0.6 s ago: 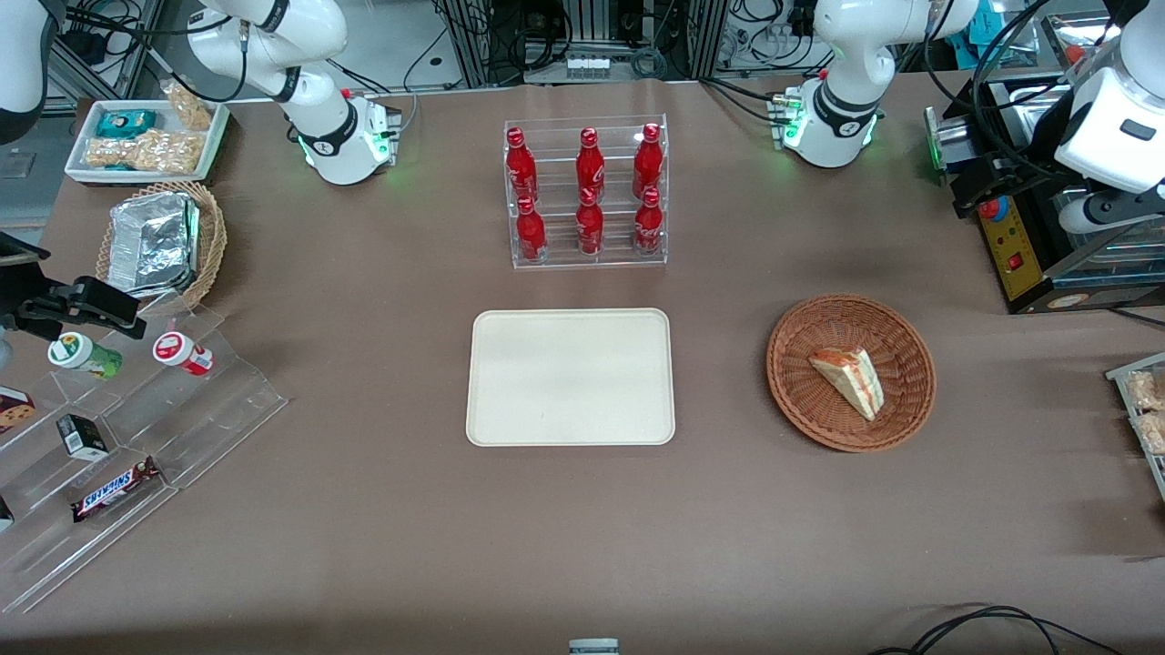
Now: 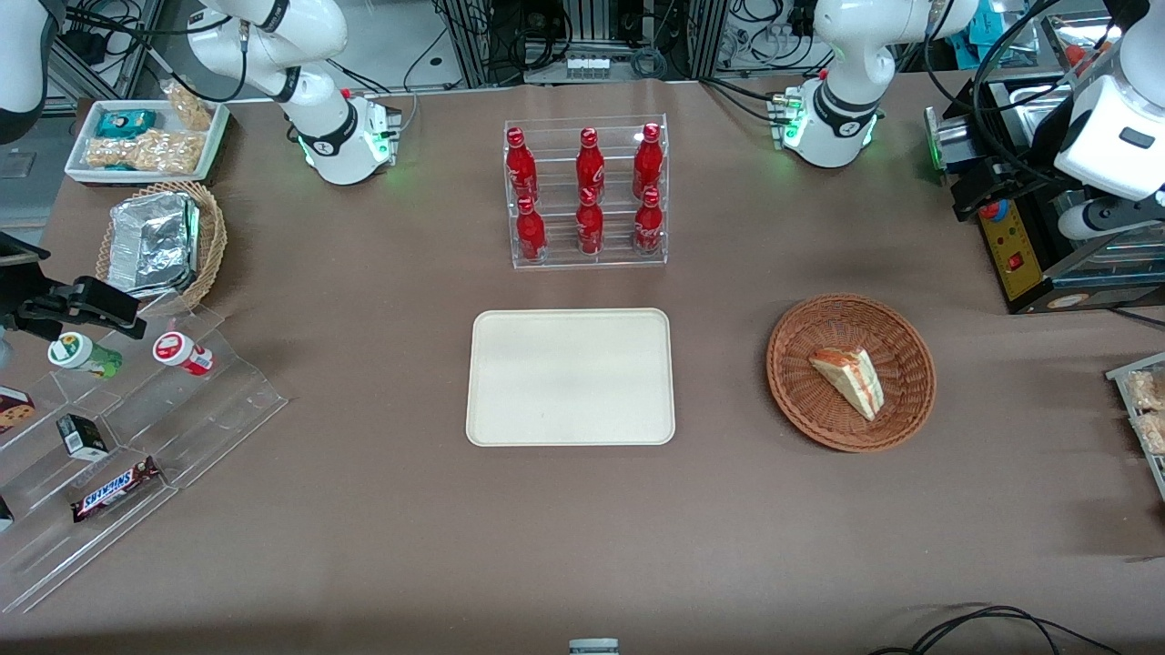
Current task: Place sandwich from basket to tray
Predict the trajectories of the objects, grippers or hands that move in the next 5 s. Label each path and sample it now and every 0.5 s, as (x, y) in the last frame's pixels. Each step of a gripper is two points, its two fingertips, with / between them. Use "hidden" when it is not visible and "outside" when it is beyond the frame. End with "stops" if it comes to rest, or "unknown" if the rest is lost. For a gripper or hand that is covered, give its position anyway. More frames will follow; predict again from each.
triangular sandwich: (850, 380) (850, 380) (850, 380) (850, 380) (850, 380) (850, 380) (850, 380) (850, 380) (846, 389) (726, 388) (615, 389)
gripper: (962, 214)/(1039, 196) (947, 251)/(1014, 231) (899, 337)/(950, 311) (862, 371)/(899, 343) (853, 371)/(886, 341) (858, 380)/(889, 348) (851, 387)/(877, 351) (844, 380)/(865, 352) (846, 380)/(851, 372) (715, 372)/(721, 368) (606, 371)/(613, 369)

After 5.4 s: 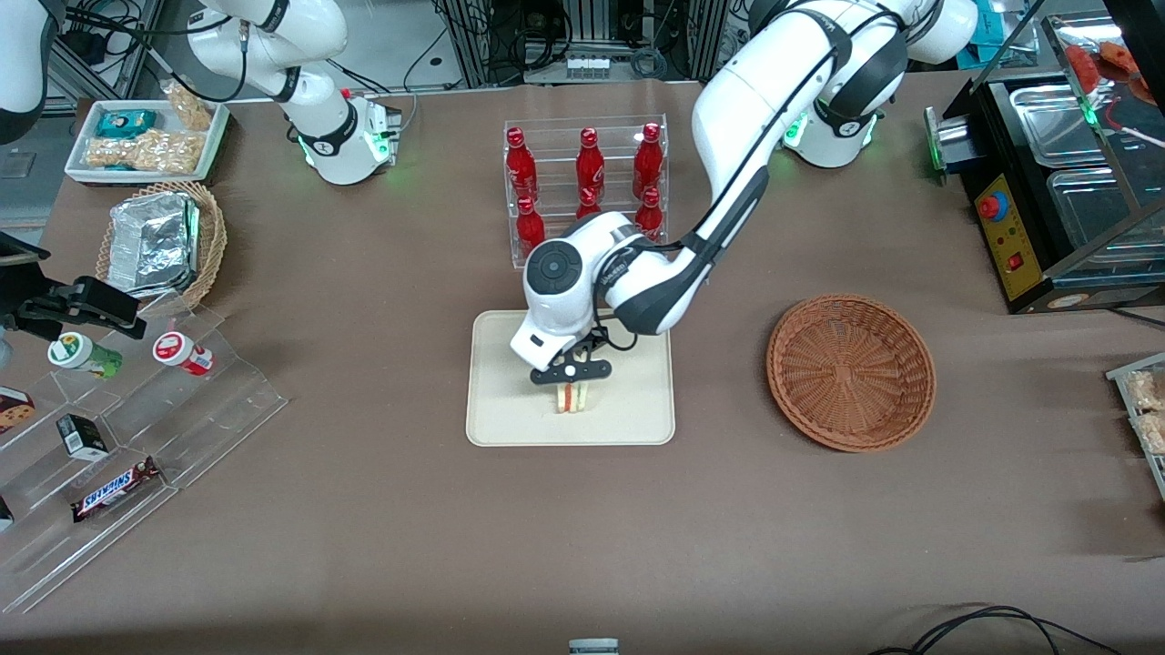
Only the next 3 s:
gripper: (569, 356)/(577, 355) (551, 368)/(593, 360) (630, 358)/(689, 338) (836, 295)/(903, 275) (953, 252)/(1025, 231) (976, 216)/(1052, 203) (977, 217)/(1055, 208)

